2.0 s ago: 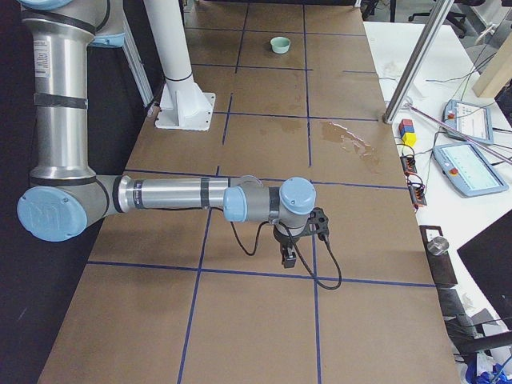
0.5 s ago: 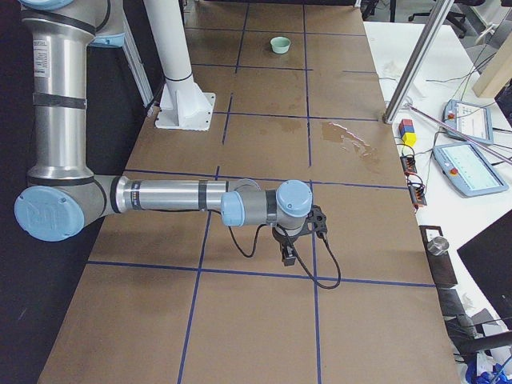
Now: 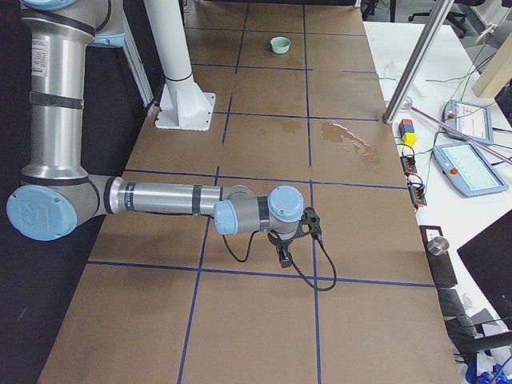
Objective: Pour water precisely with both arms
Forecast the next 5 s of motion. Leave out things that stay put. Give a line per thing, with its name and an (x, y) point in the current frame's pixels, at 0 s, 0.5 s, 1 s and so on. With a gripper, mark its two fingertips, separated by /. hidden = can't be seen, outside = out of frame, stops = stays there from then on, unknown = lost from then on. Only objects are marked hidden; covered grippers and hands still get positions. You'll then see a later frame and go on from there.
pale green bowl: (280, 45) (280, 45) (280, 45) (280, 45) (280, 45) (289, 57) (292, 74) (290, 93) (288, 109) stops
robot's left gripper: outside/(282, 3) (285, 13)/(282, 19) (282, 29)/(281, 35) (282, 39)/(281, 45) (282, 45)/(281, 48) (292, 53)/(292, 53) (291, 76)/(291, 76) (287, 99)/(287, 99) (289, 107)/(289, 107) (290, 108)/(290, 109) (295, 99)/(295, 105)
robot's right gripper: (276, 235)/(283, 261) (275, 234)/(283, 259) (276, 233)/(284, 258) (276, 232)/(284, 257) (276, 231)/(284, 257) (276, 231)/(284, 256) (276, 230)/(284, 255) (275, 229)/(284, 254) (276, 227)/(284, 252) (277, 223)/(287, 248) (280, 210)/(291, 233)

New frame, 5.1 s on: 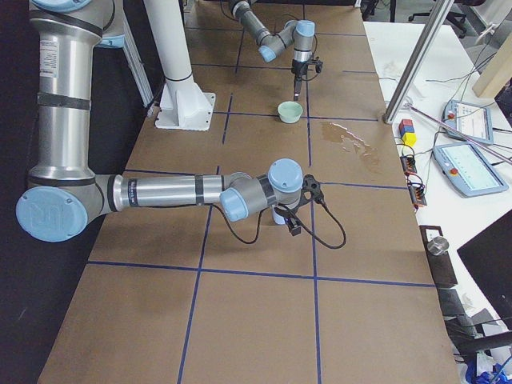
robot's left gripper: (296, 98)/(296, 104) (300, 94)/(301, 100) (301, 91)/(301, 97) (299, 89)/(300, 95) (298, 88)/(299, 93) stops
robot's right gripper: (281, 206)/(292, 229) (283, 184)/(292, 206) (281, 183)/(286, 206) (277, 188)/(280, 210) (275, 191)/(276, 212) (272, 197)/(272, 217) (276, 198)/(275, 218) (279, 195)/(278, 214) (280, 198)/(280, 217) (283, 204)/(282, 223) (290, 199)/(289, 219)

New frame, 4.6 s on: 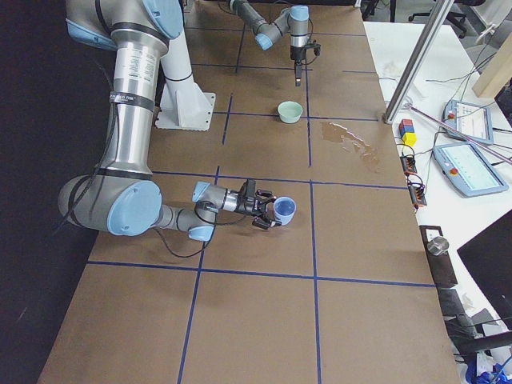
light blue cup: (284, 210) (286, 210) (288, 210) (293, 200) (306, 168) (309, 136) (306, 127) (304, 120) (301, 113) stops
robot's right gripper: (284, 204)/(283, 224) (291, 199)/(290, 218) (294, 199)/(293, 219) (298, 197)/(299, 213) (311, 163)/(314, 176) (314, 128)/(319, 138) (305, 113)/(311, 118) (303, 112)/(311, 113) (302, 110)/(310, 107) (300, 110)/(309, 104) (298, 110)/(306, 101)

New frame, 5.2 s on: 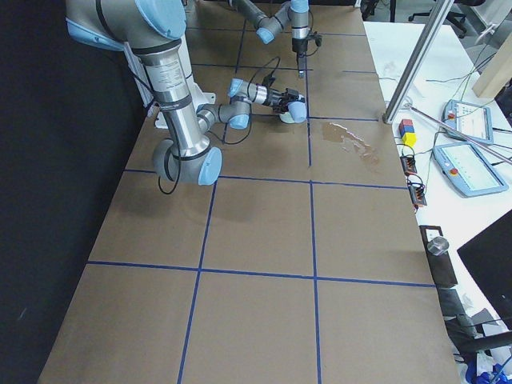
light blue cup: (297, 110) (296, 109) (295, 108) (294, 108) (294, 125) (295, 143) (296, 162) (298, 183) (301, 193) (302, 202) (301, 208)
robot's right gripper: (297, 111)/(306, 102) (297, 108)/(305, 99) (295, 105)/(302, 101) (296, 102)/(303, 104) (297, 110)/(302, 118) (299, 130)/(303, 141) (301, 153)/(305, 167) (303, 175)/(307, 191) (308, 183)/(311, 199) (308, 195)/(310, 212) (307, 200)/(309, 218)

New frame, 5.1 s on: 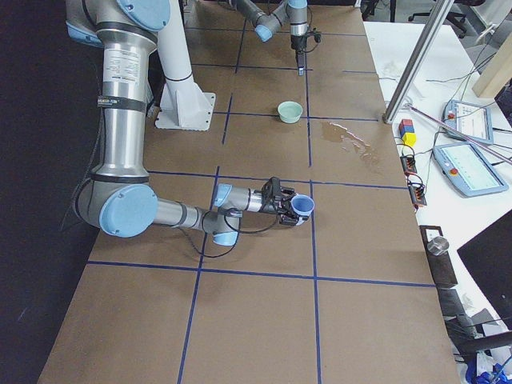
light blue cup: (301, 209) (298, 214) (296, 217) (293, 218) (290, 220) stops
robot's left gripper: (300, 75)/(302, 80) (300, 74)/(301, 79) (299, 74)/(301, 78) (299, 74)/(300, 79) (299, 74)/(300, 79) (299, 73)/(300, 78) (298, 74)/(300, 79) (297, 82)/(299, 87) (290, 93)/(293, 100) (286, 102)/(289, 109) (288, 108)/(289, 112)
robot's right gripper: (306, 201)/(309, 218) (305, 207)/(307, 224) (301, 209)/(303, 227) (297, 210)/(300, 230) (290, 209)/(294, 231) (287, 197)/(291, 219) (292, 188)/(297, 210) (306, 178)/(311, 200) (319, 179)/(326, 202) (316, 200)/(328, 224) (302, 213)/(315, 239)

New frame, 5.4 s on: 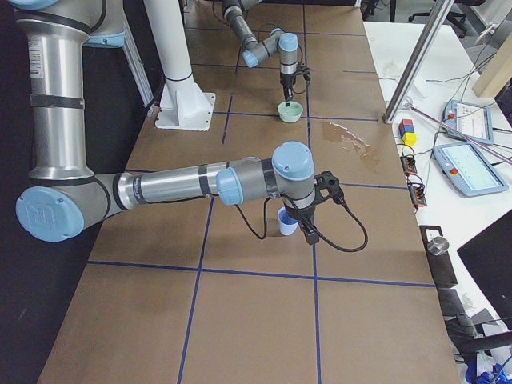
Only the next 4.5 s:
pale green bowl: (290, 112) (294, 99) (296, 86) (292, 71) (288, 57) (284, 46) (281, 46) stops
robot's left gripper: (289, 109)/(289, 109) (293, 100)/(293, 101) (297, 85)/(297, 85) (297, 70)/(297, 70) (293, 53)/(293, 54) (285, 47)/(285, 47) (282, 47)/(282, 47) (285, 41)/(284, 44) (293, 24)/(293, 28) (298, 6)/(296, 12)
robot's right gripper: (298, 214)/(311, 240) (296, 213)/(309, 239) (296, 214)/(308, 240) (295, 214)/(307, 239) (296, 213)/(307, 239) (295, 213)/(307, 239) (295, 213)/(307, 238) (296, 212)/(307, 238) (295, 213)/(306, 239) (290, 218)/(300, 244)

